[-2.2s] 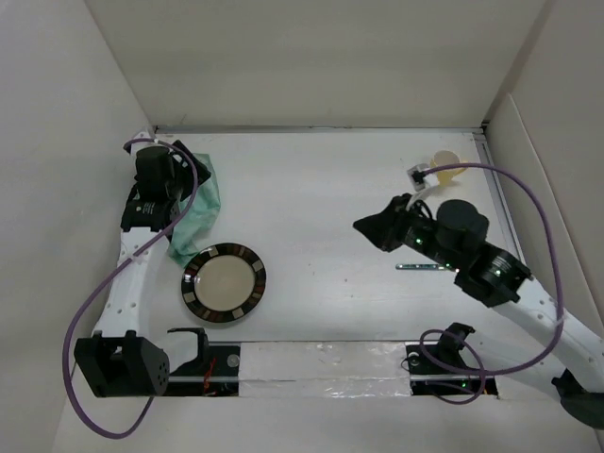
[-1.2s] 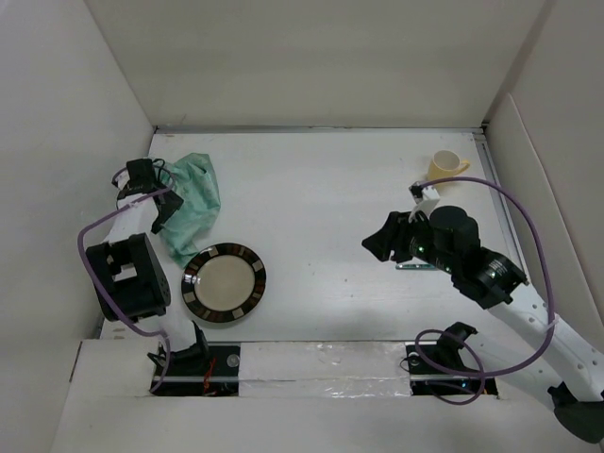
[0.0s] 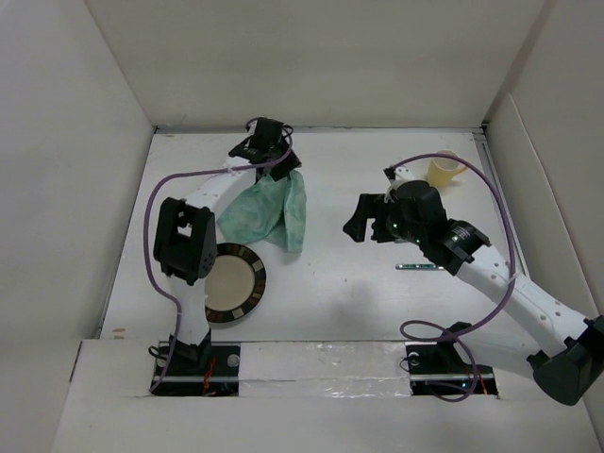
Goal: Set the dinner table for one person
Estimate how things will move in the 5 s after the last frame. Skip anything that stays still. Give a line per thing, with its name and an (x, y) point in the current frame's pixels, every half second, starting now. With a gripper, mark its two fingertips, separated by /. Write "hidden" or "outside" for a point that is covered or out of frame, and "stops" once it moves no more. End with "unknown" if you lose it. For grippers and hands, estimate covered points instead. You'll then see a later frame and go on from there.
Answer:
green cloth placemat: (268, 209) (270, 204) (268, 201) (270, 198) (283, 190) (295, 183) (295, 183) (295, 183) (295, 183) (296, 183) (300, 179)
robot's left gripper: (289, 172)/(299, 165) (261, 181)/(270, 178) (221, 231)/(234, 223) (233, 219)/(235, 217) (240, 177)/(251, 171) (233, 205)/(246, 195) (243, 213)/(253, 199) (243, 212)/(251, 199) (241, 216)/(249, 204) (242, 202)/(244, 199) (238, 167)/(240, 165)
robot's right gripper: (345, 226)/(370, 225) (338, 227)/(342, 227) (305, 242)/(322, 240) (314, 242)/(316, 242) (350, 210)/(360, 210) (361, 203)/(361, 203) (361, 221)/(369, 223) (358, 221)/(370, 227) (351, 213)/(363, 219) (352, 215)/(361, 219) (364, 206)/(364, 206)

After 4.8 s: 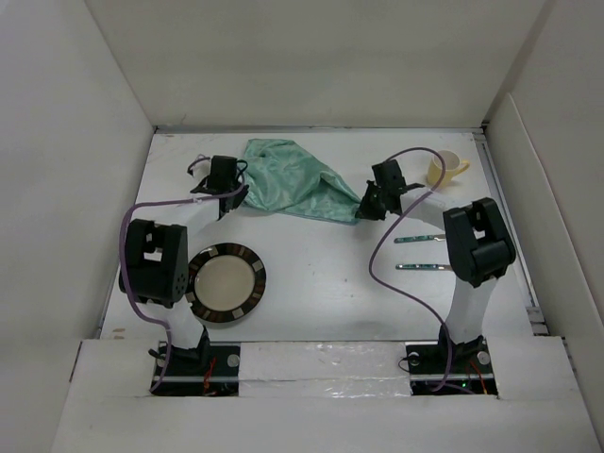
green cloth placemat: (297, 183) (302, 174) (312, 163) (315, 122) (318, 121) (315, 181) (314, 192) (313, 197) stops
robot's left gripper: (241, 193)/(243, 191) (218, 115)/(220, 113) (196, 71)/(198, 68) (205, 76)/(206, 74) (223, 168)/(225, 167) (226, 215)/(228, 213) (222, 230)/(224, 228) (213, 241)/(224, 229) (218, 184)/(221, 183) (227, 185)/(236, 180) (226, 182)/(237, 178)
robot's right gripper: (358, 215)/(358, 215) (390, 154)/(390, 154) (440, 95)/(440, 95) (419, 65)/(419, 65) (403, 165)/(403, 165) (400, 224)/(400, 224) (402, 230)/(402, 230) (395, 234)/(405, 238) (337, 235)/(337, 235) (262, 280)/(275, 282) (245, 282)/(245, 282)

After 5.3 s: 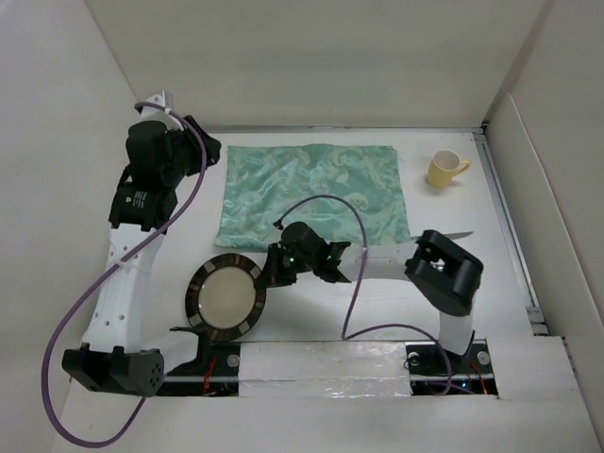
dark-rimmed plate: (226, 296) (285, 206) (308, 186) (309, 196) stops
yellow mug: (446, 169) (446, 169) (446, 169) (446, 169) (446, 169) (446, 169) (443, 170) (415, 157) (376, 142) (377, 158) (377, 160)
robot's left gripper: (205, 147)/(219, 142) (211, 145)/(225, 140) (248, 148)/(263, 145) (250, 160)/(265, 157) (255, 175)/(258, 175) (252, 182)/(264, 183) (259, 186)/(272, 187) (259, 187)/(271, 188) (259, 189)/(272, 190) (260, 189)/(272, 190) (269, 191)/(283, 193)
robot's right gripper: (255, 284)/(255, 284) (320, 175)/(320, 175) (333, 192)/(333, 192) (335, 197)/(346, 205) (412, 159)/(412, 159) (461, 153)/(472, 162) (454, 170)/(460, 175) (452, 150)/(452, 150) (391, 145)/(391, 145) (390, 158)/(391, 158) (395, 135)/(403, 140)

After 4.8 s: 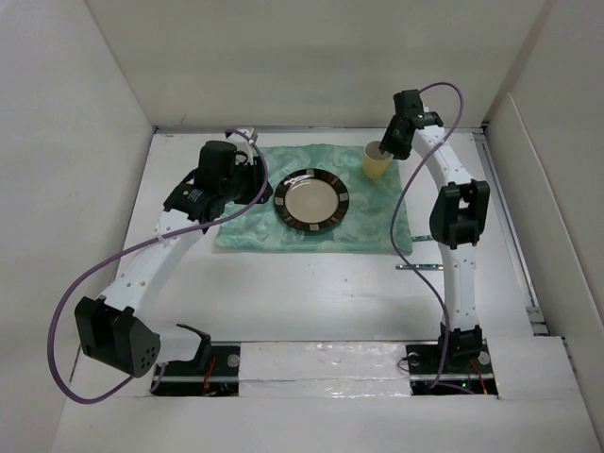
green-handled fork: (436, 267) (436, 267) (436, 267) (436, 267) (435, 267) (409, 259) (311, 221) (259, 203) stops
robot's left gripper: (260, 189)/(272, 190) (341, 217)/(357, 231) (406, 255)/(417, 275) (426, 256)/(435, 276) (425, 262)/(430, 273) (425, 268)/(428, 272) (277, 163)/(282, 163) (259, 213)/(263, 212) (260, 208)/(264, 207) (250, 208)/(264, 205) (251, 170)/(269, 167)
robot's right gripper: (385, 152)/(395, 156) (483, 81)/(483, 81) (482, 94)/(482, 94) (478, 103)/(478, 103) (473, 106)/(473, 106) (483, 86)/(483, 86) (459, 77)/(459, 77) (398, 144)/(398, 144) (402, 196)/(402, 196) (419, 218)/(432, 228) (421, 233)/(430, 242)

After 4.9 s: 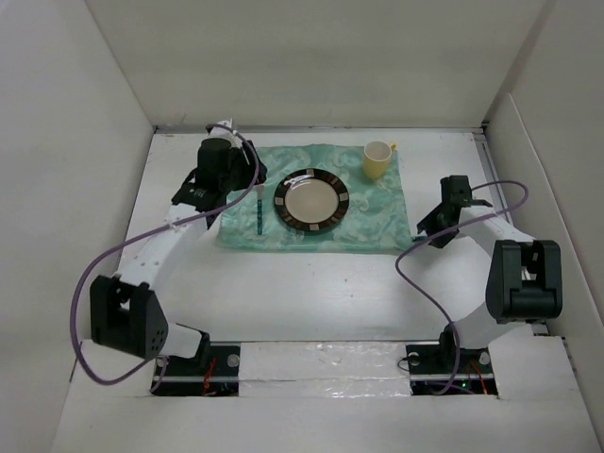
green-handled knife: (434, 237) (436, 239) (439, 242) (439, 242) (444, 237) (449, 231) (436, 167) (364, 181) (363, 196) (363, 203) (361, 201)
robot's left gripper: (247, 173)/(266, 169) (258, 198)/(275, 195) (260, 198)/(277, 196) (265, 201)/(281, 199) (265, 201)/(281, 199) (265, 203)/(280, 201) (257, 195)/(274, 193) (241, 192)/(259, 189) (236, 201)/(255, 198) (235, 202)/(254, 199) (237, 206)/(258, 203)
robot's right gripper: (421, 234)/(430, 242) (421, 228)/(426, 235) (427, 223)/(433, 230) (423, 240)/(434, 252) (429, 241)/(429, 242) (442, 235)/(445, 238) (435, 168)/(435, 168) (362, 190)/(362, 190) (366, 209)/(366, 209) (363, 213)/(363, 213) (357, 207)/(368, 208)

